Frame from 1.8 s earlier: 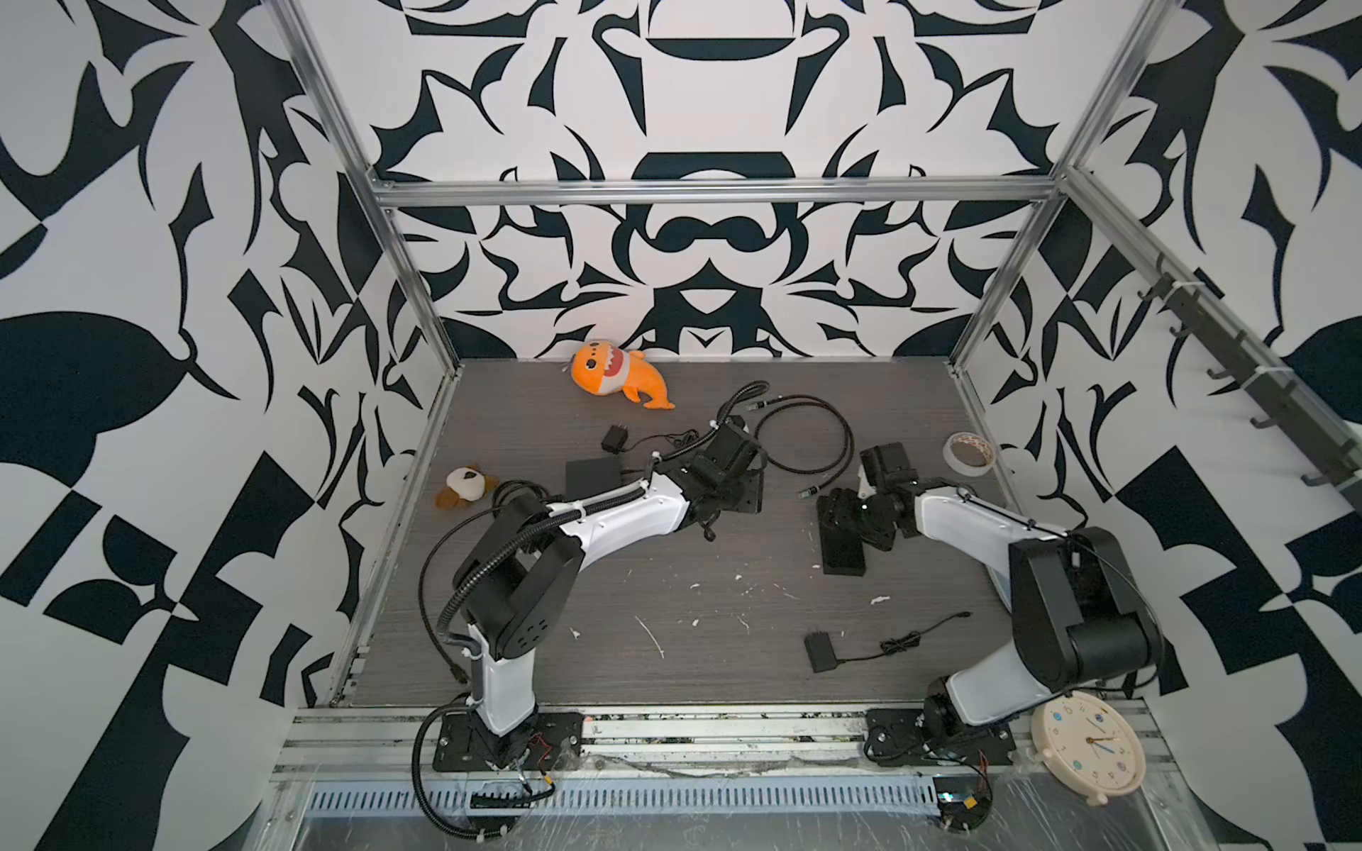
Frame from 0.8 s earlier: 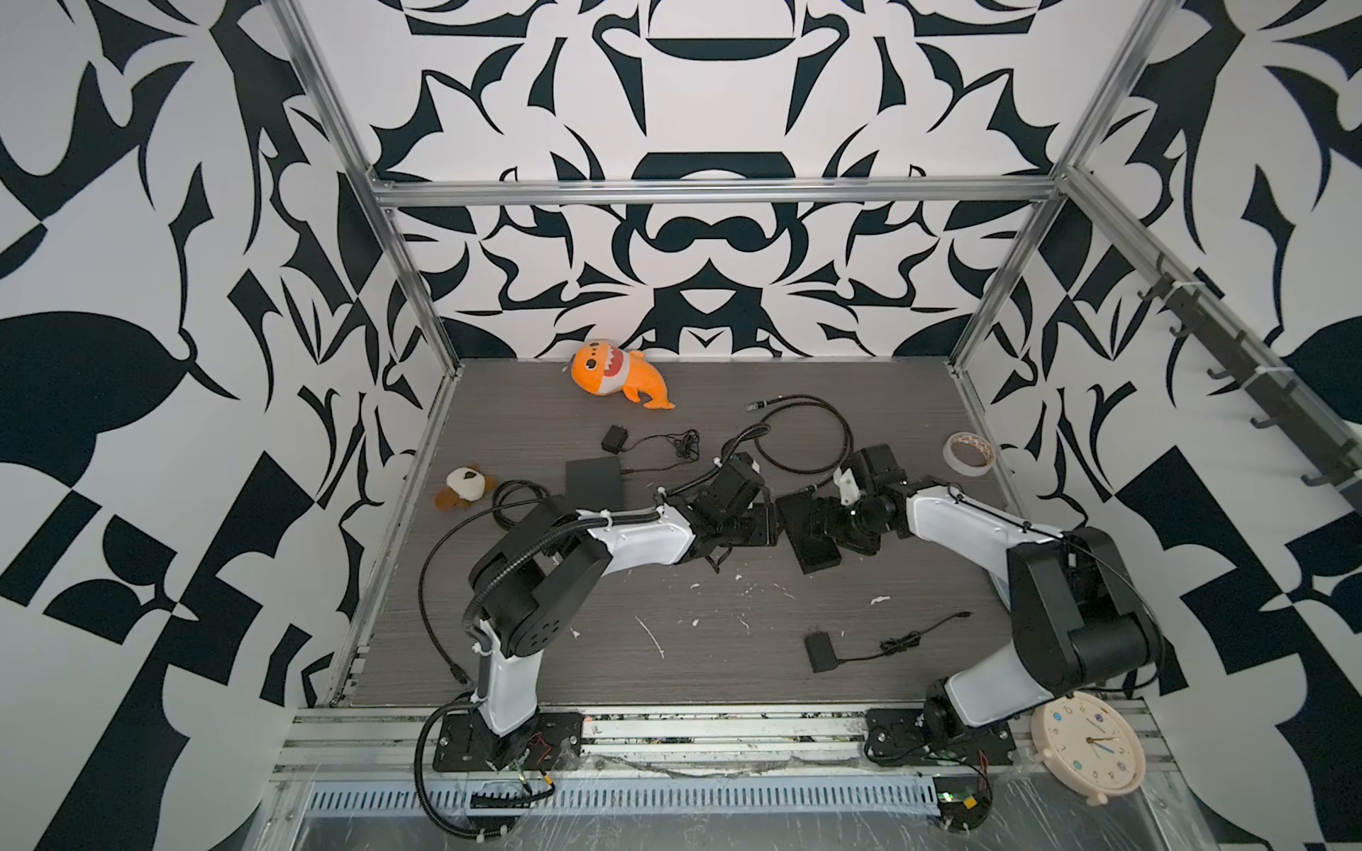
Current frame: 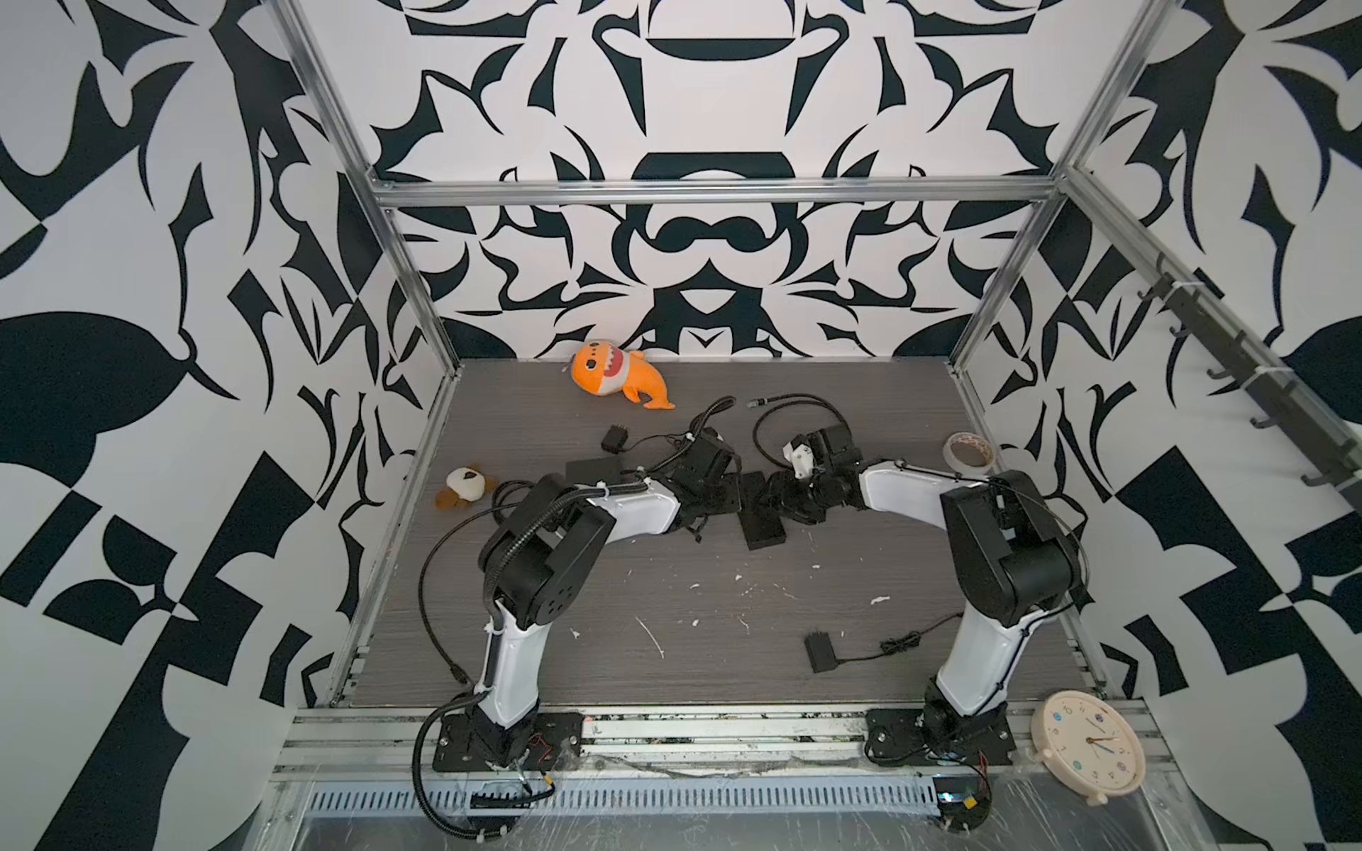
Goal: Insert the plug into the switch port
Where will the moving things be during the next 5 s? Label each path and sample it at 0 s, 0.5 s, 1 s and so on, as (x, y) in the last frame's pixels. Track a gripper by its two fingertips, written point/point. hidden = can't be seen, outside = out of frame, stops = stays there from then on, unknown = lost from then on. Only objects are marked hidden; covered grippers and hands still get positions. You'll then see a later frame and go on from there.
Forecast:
black power adapter with cord and plug: (864, 645) (864, 645) (864, 645) (867, 649) (867, 651) (858, 643) (842, 616) (826, 596) stops
robot's right gripper: (757, 501)/(777, 510) (870, 513)/(913, 548) (897, 605)/(924, 632) (900, 586)/(930, 616) (921, 609)/(955, 649) (919, 610)/(932, 629) (863, 544)/(863, 545) (830, 517)/(845, 522) (832, 506)/(844, 510) stops

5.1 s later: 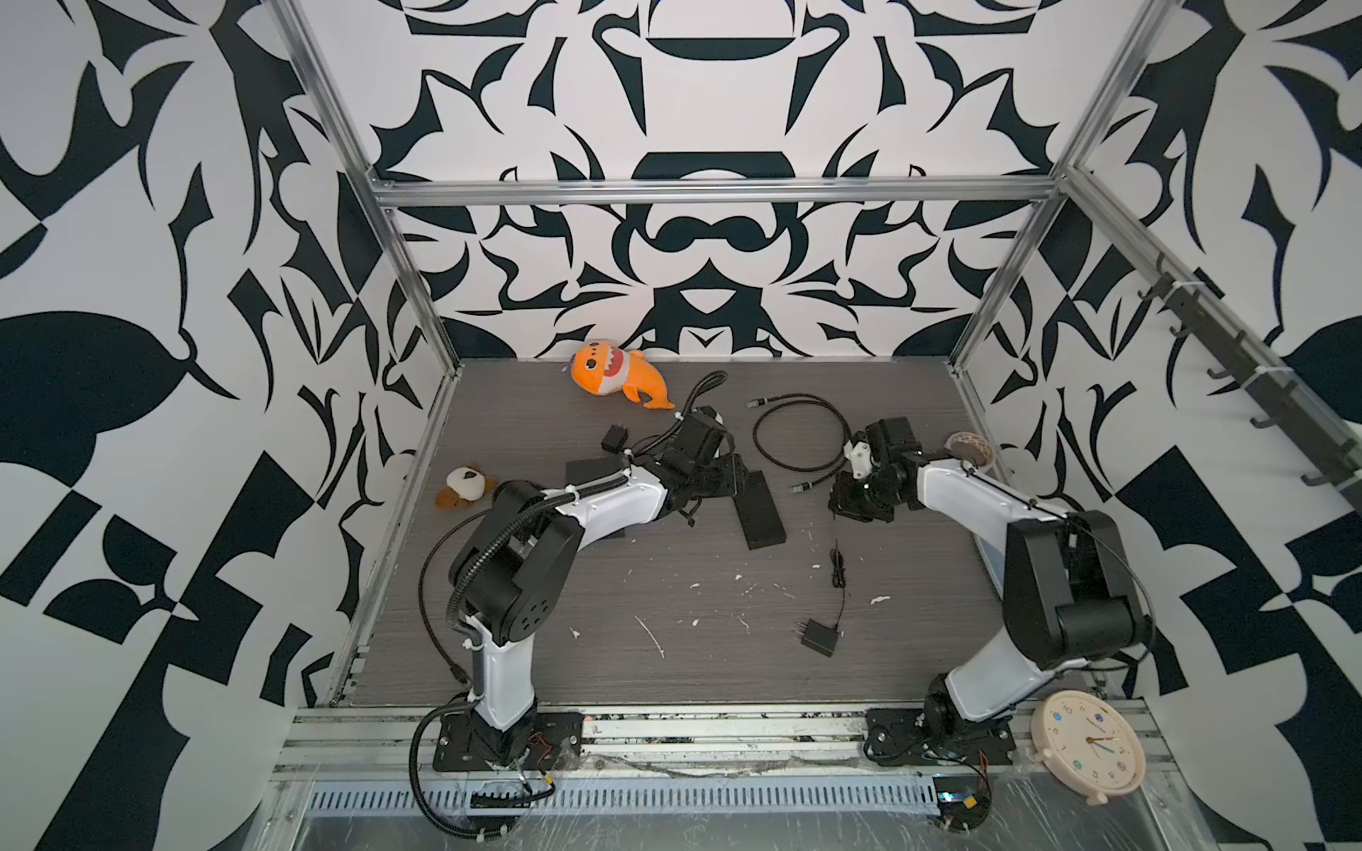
black power adapter with cord and plug: (826, 600) (822, 604) (818, 608) (825, 621) stops
robot's left gripper: (718, 475)/(745, 473) (741, 479)/(760, 473) (759, 490)/(769, 486) (730, 464)/(752, 462) (722, 458)/(743, 459) (731, 451)/(751, 456) stops
robot's right gripper: (831, 509)/(834, 510) (792, 523)/(794, 523) (776, 526)/(778, 525) (779, 556)/(781, 556) (771, 571)/(774, 570) (773, 571)/(776, 570) (776, 570)/(779, 570) (774, 569)/(778, 569) (771, 565)/(774, 564) stops

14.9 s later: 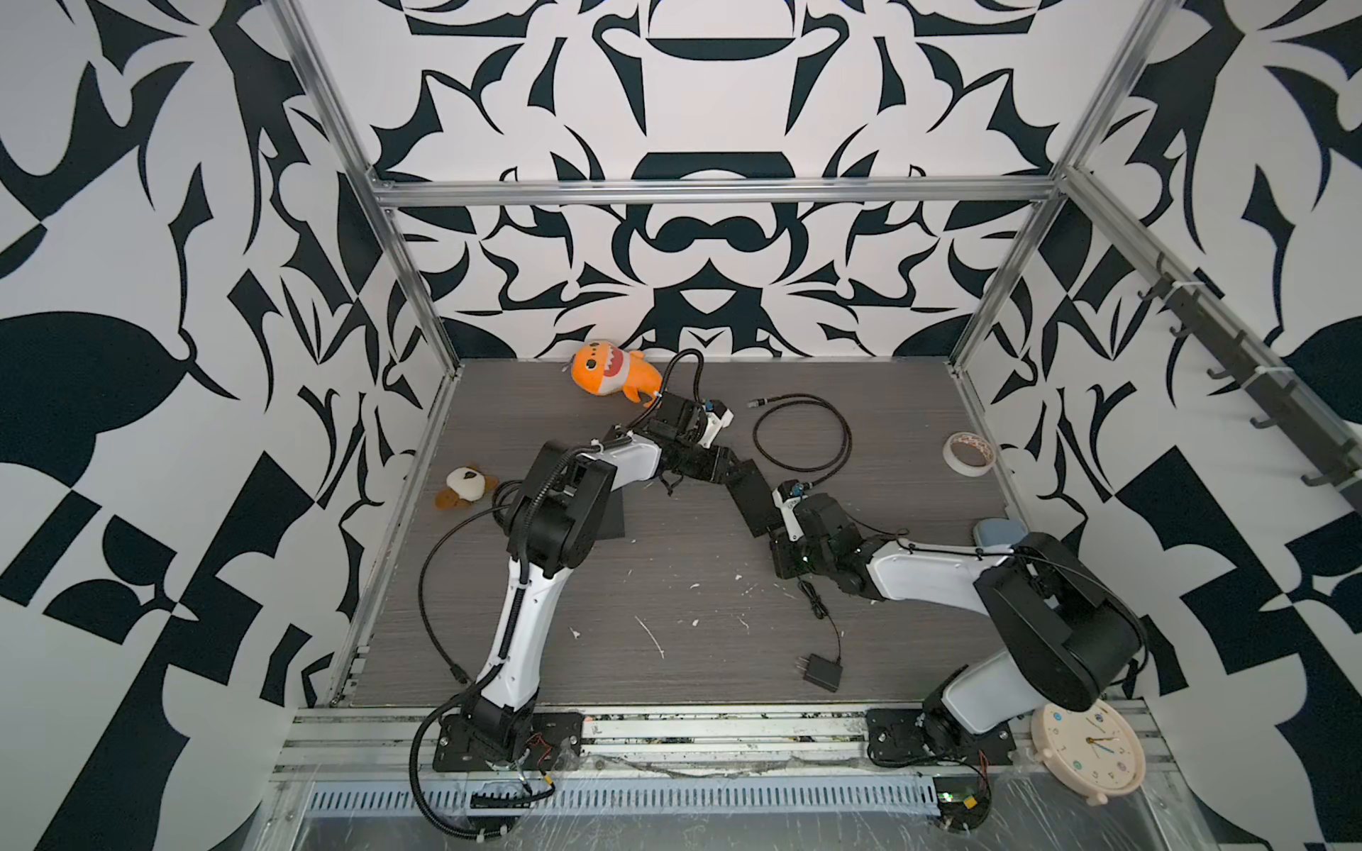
robot's right gripper: (774, 546)/(776, 545) (770, 540)/(772, 539) (766, 533)/(773, 532) (782, 539)/(797, 536) (784, 552)/(795, 549) (784, 543)/(786, 542) (784, 542)/(786, 542) (783, 542)/(784, 541) (771, 532)/(779, 530) (780, 520)/(806, 514) (765, 518)/(791, 521)

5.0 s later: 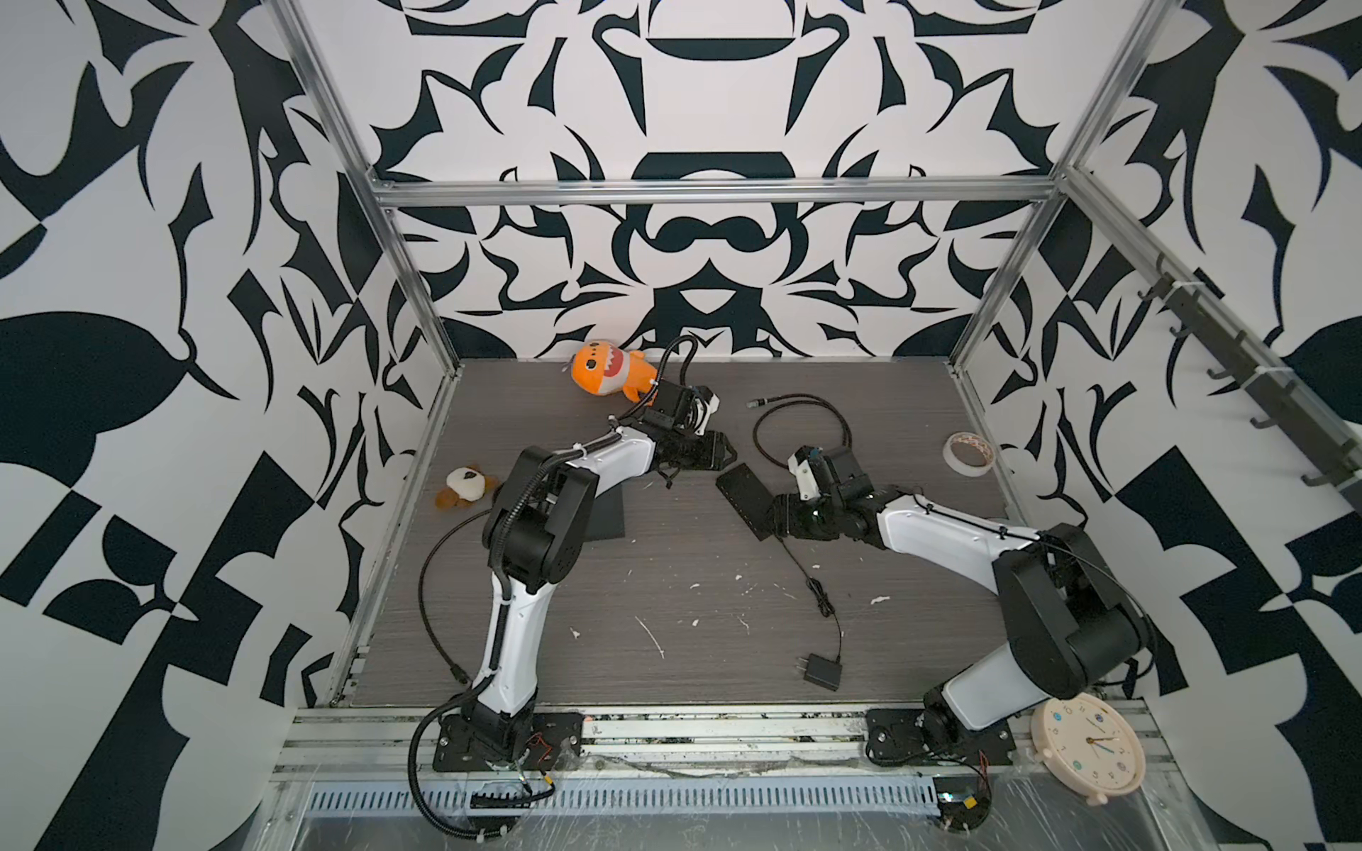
black power adapter with cord and plug: (819, 623) (819, 623) (834, 606) (849, 588) (864, 570) stops
coiled black ethernet cable: (802, 436) (802, 436) (802, 436) (802, 436) (802, 436) (793, 430) (785, 434) (779, 440) (777, 436) (777, 430) (777, 425)
robot's left gripper: (717, 457)/(737, 457) (714, 459)/(734, 460) (714, 460)/(733, 461) (714, 460)/(734, 461) (718, 453)/(738, 453) (715, 458)/(735, 459) (715, 451)/(735, 453) (708, 438)/(730, 440) (679, 421)/(703, 422) (679, 431)/(703, 432) (679, 433)/(703, 434)
robot's right gripper: (765, 518)/(791, 521) (762, 567)/(787, 576) (805, 569)/(838, 578) (815, 508)/(847, 512) (801, 474)/(829, 483) (819, 468)/(826, 471) (830, 474)/(830, 474) (831, 433)/(831, 433) (776, 448)/(800, 448) (817, 472)/(835, 473) (841, 469)/(841, 469)

